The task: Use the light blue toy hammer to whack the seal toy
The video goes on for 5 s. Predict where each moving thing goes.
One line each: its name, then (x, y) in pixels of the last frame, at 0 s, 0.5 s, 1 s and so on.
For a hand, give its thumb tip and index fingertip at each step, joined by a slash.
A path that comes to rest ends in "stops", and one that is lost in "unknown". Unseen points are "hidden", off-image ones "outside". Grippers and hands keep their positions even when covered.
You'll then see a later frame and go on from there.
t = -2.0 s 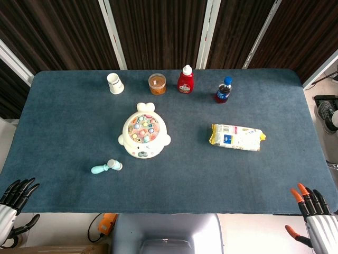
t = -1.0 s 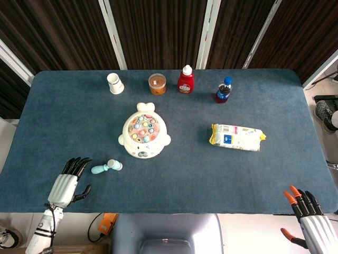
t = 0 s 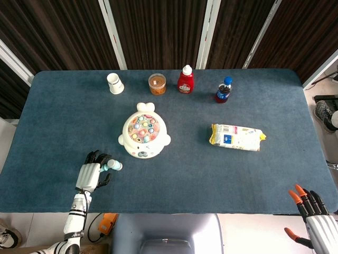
light blue toy hammer: (108, 167) (108, 167) (108, 166) (108, 165) (108, 167) (107, 167) (107, 166) (108, 164) (106, 160) (119, 152) (133, 131)
left robot hand: (110, 174)/(111, 156) (110, 171)/(111, 157) (110, 169)/(109, 158) (109, 168)/(108, 158) (110, 169)/(108, 160) (110, 168)/(108, 160) (110, 168)/(106, 158) (110, 166)/(103, 156) (107, 162)/(100, 151) (123, 154)/(116, 141) (137, 133)/(133, 123)
right robot hand: (285, 228)/(289, 190) (286, 228)/(290, 190) (287, 228)/(291, 190) (287, 228)/(292, 190) (287, 227)/(293, 189) (288, 228)/(293, 189) (286, 228)/(291, 190) (285, 228)/(288, 191) (284, 229)/(287, 191) (287, 228)/(290, 190) (295, 226)/(302, 188)

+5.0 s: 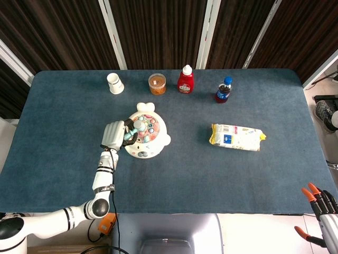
light blue toy hammer: (133, 131) (133, 132) (134, 133) (135, 133) (132, 131) (129, 127) (129, 129) (129, 129) (128, 129) (116, 157) (114, 165)
left robot hand: (137, 133)/(133, 123) (136, 134)/(132, 125) (137, 136)/(134, 126) (138, 136)/(134, 126) (136, 134)/(132, 124) (132, 130)/(127, 120) (133, 131)/(128, 122) (133, 132)/(129, 123) (132, 131)/(127, 121) (120, 160)/(118, 146) (117, 168)/(115, 156)
right robot hand: (295, 226)/(302, 188) (295, 226)/(302, 188) (295, 225)/(302, 187) (295, 225)/(302, 187) (295, 225)/(302, 187) (295, 225)/(302, 186) (295, 224)/(302, 186) (295, 225)/(302, 186) (294, 225)/(300, 187) (287, 227)/(290, 189) (284, 228)/(287, 190)

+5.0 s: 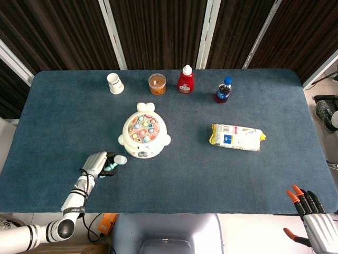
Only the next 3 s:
left robot hand: (117, 168)/(115, 156) (116, 166)/(115, 153) (116, 167)/(116, 156) (115, 166)/(119, 152) (115, 165)/(116, 146) (115, 165)/(117, 142) (115, 165)/(119, 140)

